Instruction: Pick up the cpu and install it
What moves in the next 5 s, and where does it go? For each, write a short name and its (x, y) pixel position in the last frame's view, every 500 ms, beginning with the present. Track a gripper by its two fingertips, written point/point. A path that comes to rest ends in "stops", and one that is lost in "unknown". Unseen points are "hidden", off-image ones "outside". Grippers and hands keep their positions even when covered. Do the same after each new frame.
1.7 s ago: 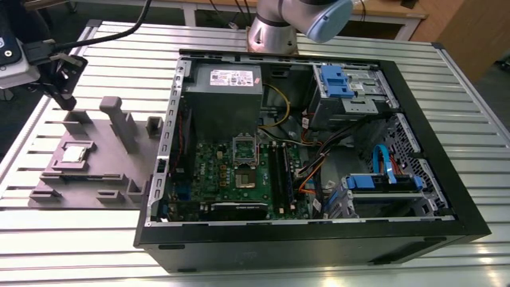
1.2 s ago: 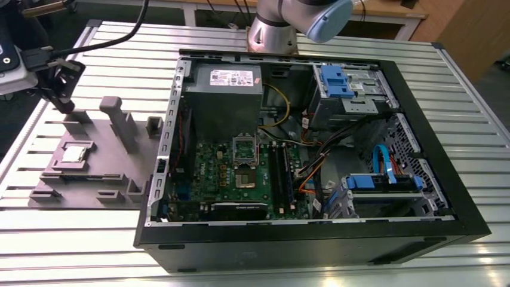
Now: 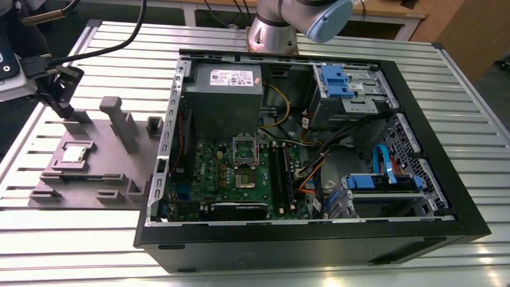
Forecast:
gripper: (71, 122)/(71, 122) (70, 122)/(70, 122) (68, 122)/(68, 122) (65, 122)/(65, 122) (63, 123)/(63, 123) (59, 124)/(59, 124) (59, 127)/(59, 127) (60, 130)/(60, 130) (61, 132)/(61, 132) stops

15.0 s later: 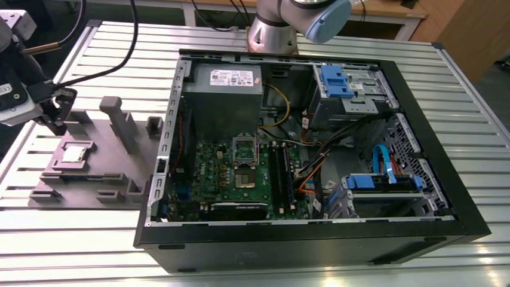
gripper: (66, 139)/(65, 139) (66, 139)/(66, 139) (65, 141)/(65, 141) (66, 144)/(66, 144) (68, 146)/(67, 146) (69, 149)/(69, 149) (70, 151)/(70, 151) (71, 154)/(71, 154) stops

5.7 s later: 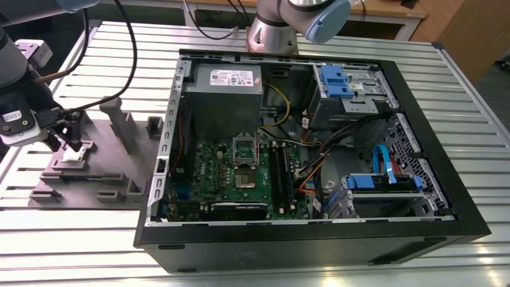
gripper: (82, 155)/(63, 156) (85, 155)/(59, 155) (88, 156)/(62, 157) (90, 157)/(64, 158) stops

